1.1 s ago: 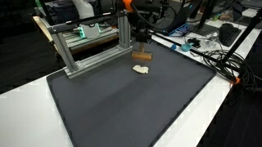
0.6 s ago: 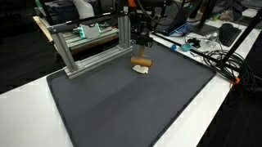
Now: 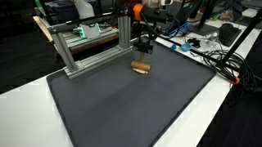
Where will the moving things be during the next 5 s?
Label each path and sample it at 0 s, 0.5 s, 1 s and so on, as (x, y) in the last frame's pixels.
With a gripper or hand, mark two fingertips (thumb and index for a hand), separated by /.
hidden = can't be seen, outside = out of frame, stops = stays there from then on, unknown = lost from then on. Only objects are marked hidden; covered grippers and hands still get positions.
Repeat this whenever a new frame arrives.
wooden dough roller: (141, 64) (140, 66) (136, 72) (136, 64) (133, 42) (132, 28) (136, 29) (135, 27) (128, 31) (119, 34) (116, 32)
human hand: outside outside outside outside outside (159, 11)/(161, 13) (161, 12)/(163, 14) (166, 14)/(168, 16) (165, 14)/(167, 16) stops
gripper: (148, 46)/(140, 44) (148, 48)/(140, 45) (144, 56)/(137, 52) (143, 44)/(136, 41) (129, 5)/(126, 4) (128, 2)/outside (132, 8)/(133, 4) (127, 2)/outside (120, 10)/(126, 7) (112, 10)/(118, 8) (110, 8)/(117, 7)

